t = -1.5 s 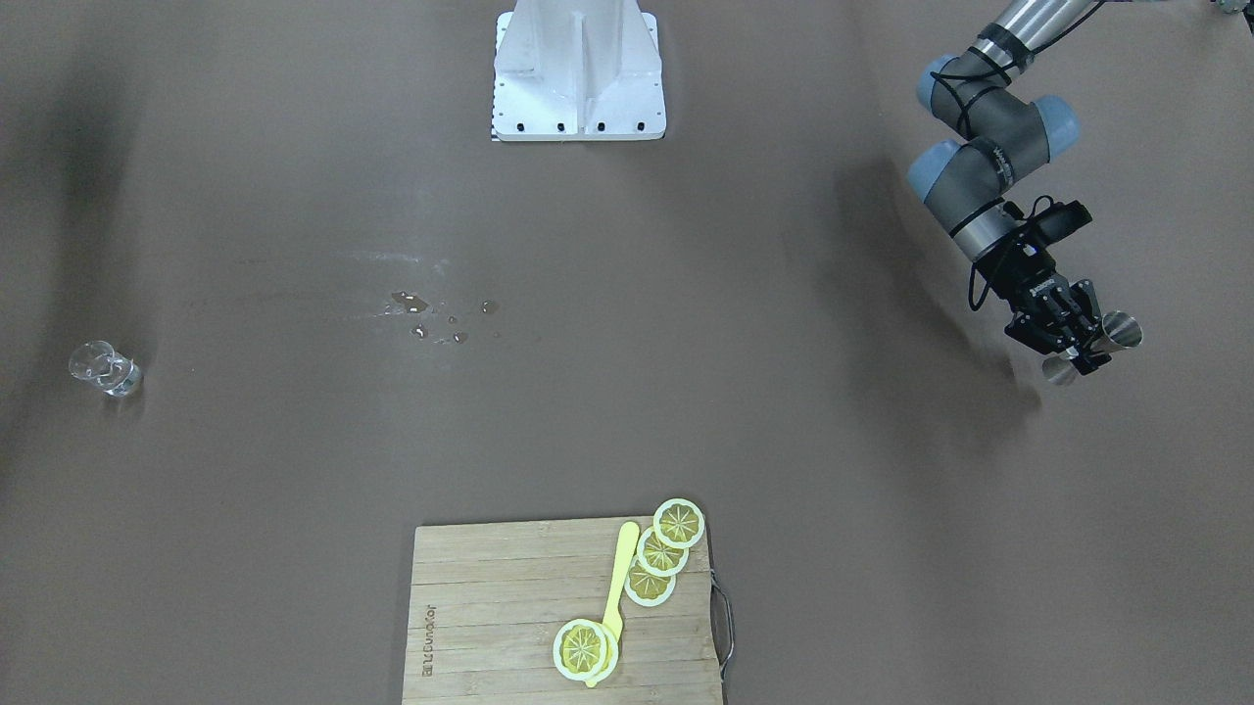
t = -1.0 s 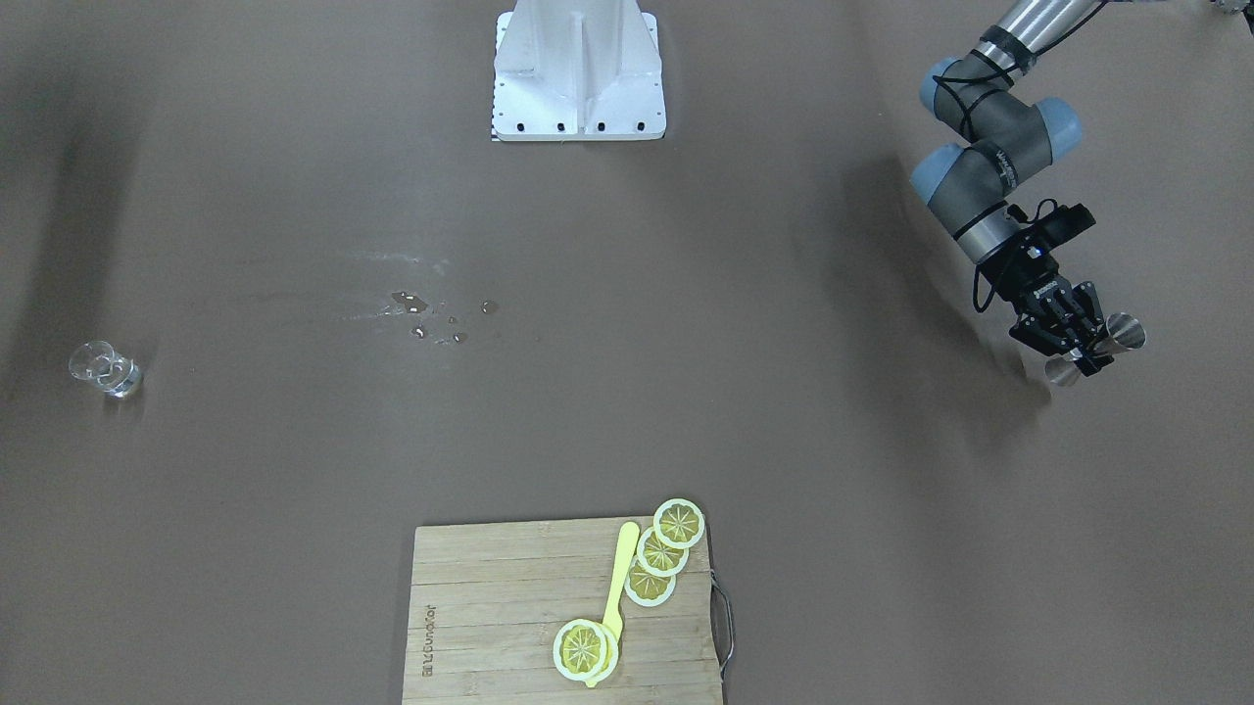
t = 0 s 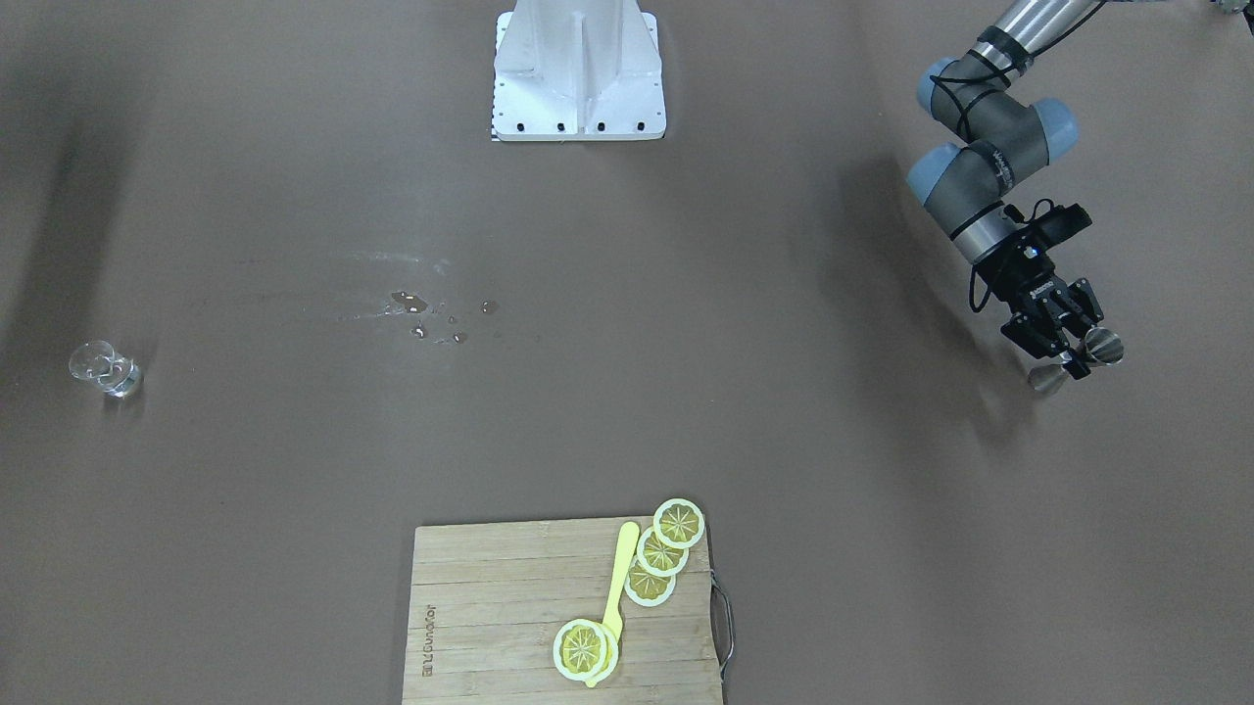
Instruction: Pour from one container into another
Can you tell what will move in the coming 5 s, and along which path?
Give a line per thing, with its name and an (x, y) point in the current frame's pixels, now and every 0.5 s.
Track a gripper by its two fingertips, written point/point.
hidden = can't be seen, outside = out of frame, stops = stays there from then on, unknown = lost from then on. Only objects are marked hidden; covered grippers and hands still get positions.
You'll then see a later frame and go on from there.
robot's left gripper: (1108, 362)/(1087, 376) (1110, 356)/(1078, 377) (1114, 345)/(1069, 375) (1143, 321)/(1094, 352) (1160, 301)/(1107, 333) (1149, 283)/(1089, 316) (1083, 279)/(1015, 309) (1002, 270)/(928, 293) (933, 271)/(858, 287) (827, 279)/(754, 276) (800, 289)/(729, 272)

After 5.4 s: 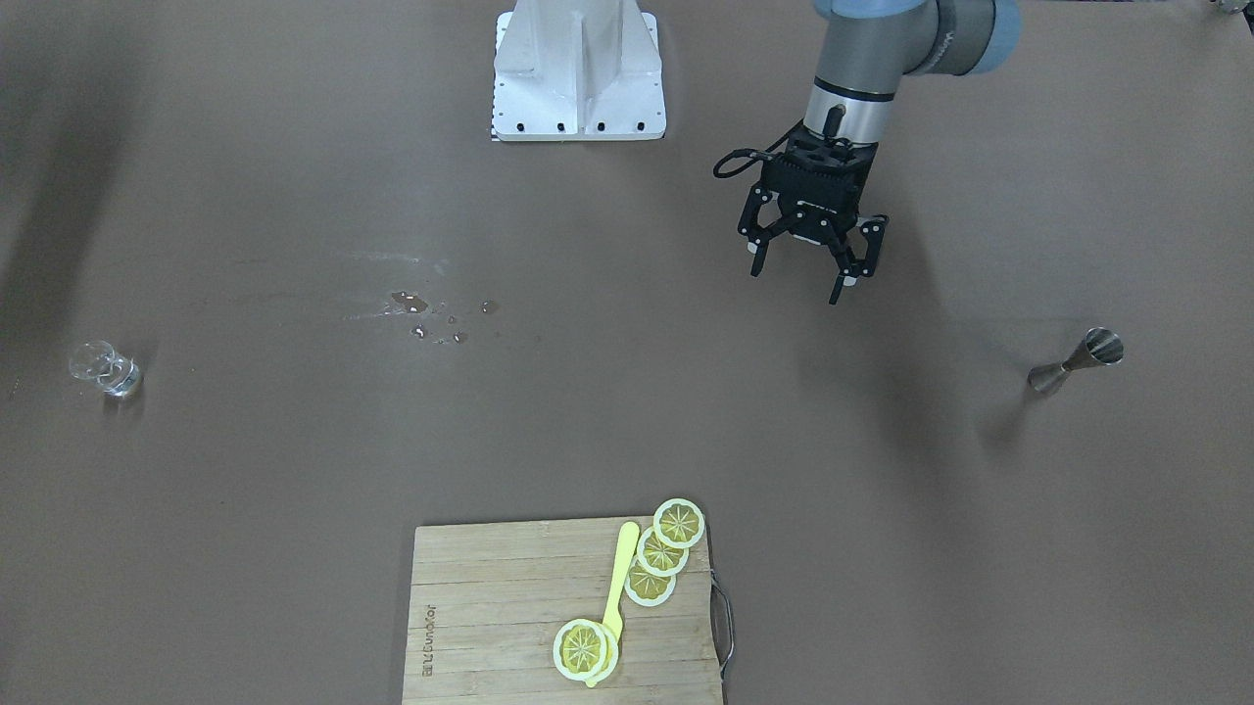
robot's left gripper: (829, 302)/(759, 277) (958, 318)/(881, 290) (1179, 310)/(1087, 285) outside/(1219, 250) outside outside/(1252, 169) outside/(1246, 167) outside outside stops

